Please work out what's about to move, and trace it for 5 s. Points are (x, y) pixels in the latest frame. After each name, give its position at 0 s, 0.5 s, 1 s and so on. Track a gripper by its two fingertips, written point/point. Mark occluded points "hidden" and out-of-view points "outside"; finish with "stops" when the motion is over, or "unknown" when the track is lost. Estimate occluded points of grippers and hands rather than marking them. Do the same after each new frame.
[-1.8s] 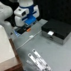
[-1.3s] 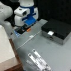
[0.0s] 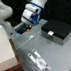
robot gripper: (24, 30)/(27, 28) (17, 29)/(21, 29) (12, 27)/(16, 31) (12, 27)/(16, 31) (12, 27)/(15, 31) (10, 28)/(13, 31) (9, 29)/(12, 32) (8, 29)/(11, 33) (7, 30)/(11, 33) (7, 30)/(10, 34) (8, 32)/(10, 33)

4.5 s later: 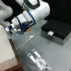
white spiral notebook: (2, 45) (2, 45) (2, 45) (2, 45) (2, 45) (2, 45) (2, 45) (2, 45) (2, 45) (4, 44) (8, 41)
robot gripper: (7, 30)/(10, 34) (8, 32)/(10, 33) (8, 32)/(9, 33) (8, 32)/(9, 33) (6, 32)/(9, 34) (4, 32)/(8, 35) (2, 33)/(6, 36) (2, 34)/(5, 36) (4, 35)/(5, 36) (7, 34)/(8, 35) (13, 31)/(13, 32)

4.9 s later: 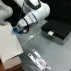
white spiral notebook: (7, 42) (13, 38) (19, 36) (24, 37) (27, 39) (30, 41) (34, 43) (36, 45) (35, 48) (35, 50) (34, 51)
robot gripper: (12, 32)/(12, 33) (17, 28)/(18, 29) (22, 26)/(23, 27) (26, 26)/(26, 27) (28, 28)/(29, 29) (32, 31)/(32, 32) (36, 32)/(36, 33) (37, 34)/(37, 35) (37, 38)/(37, 38) (37, 40)/(36, 40) (36, 41)/(36, 41)

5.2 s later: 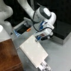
white spiral notebook: (34, 51) (36, 55) (42, 68) stops
robot gripper: (36, 41)/(36, 41) (37, 43)/(36, 43) (40, 43)/(35, 44) (40, 42)/(35, 43) (36, 39)/(34, 38) (32, 35)/(34, 34) (29, 32)/(33, 30) (26, 31)/(31, 28) (22, 30)/(28, 26) (21, 30)/(28, 25) (23, 31)/(30, 27)

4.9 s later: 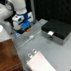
robot gripper: (23, 31)/(30, 27) (24, 32)/(30, 28) (26, 33)/(31, 29) (27, 34)/(30, 31) (29, 34)/(30, 33) (30, 36)/(30, 35) (30, 37)/(31, 36) (31, 37)/(31, 37) (31, 38)/(32, 37) (31, 37)/(31, 37) (29, 36)/(30, 36)

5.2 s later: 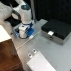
robot gripper: (29, 36)/(30, 35) (29, 34)/(30, 33) (30, 32)/(30, 31) (31, 31)/(32, 30) (33, 31)/(35, 29) (36, 31)/(38, 28) (39, 34)/(42, 29) (42, 37)/(47, 31) (46, 39)/(50, 33) (47, 39)/(51, 33) (48, 39)/(52, 33)

